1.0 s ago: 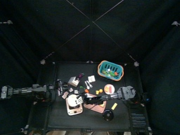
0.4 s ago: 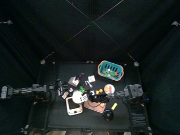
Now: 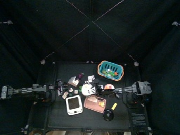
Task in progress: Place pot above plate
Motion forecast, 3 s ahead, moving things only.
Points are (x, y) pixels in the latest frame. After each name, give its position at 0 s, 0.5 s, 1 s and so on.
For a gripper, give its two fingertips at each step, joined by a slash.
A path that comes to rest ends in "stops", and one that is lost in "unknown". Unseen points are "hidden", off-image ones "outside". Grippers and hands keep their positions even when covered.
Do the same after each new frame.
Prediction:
small white pot: (87, 90) (94, 84) (96, 84) (98, 84) (98, 83) (97, 82) (95, 81)
right gripper: (90, 90)/(93, 91) (96, 85)/(99, 86) (98, 85)/(101, 85) (99, 85)/(102, 85) (99, 84)/(102, 85) (98, 83)/(101, 84) (96, 82)/(99, 83)

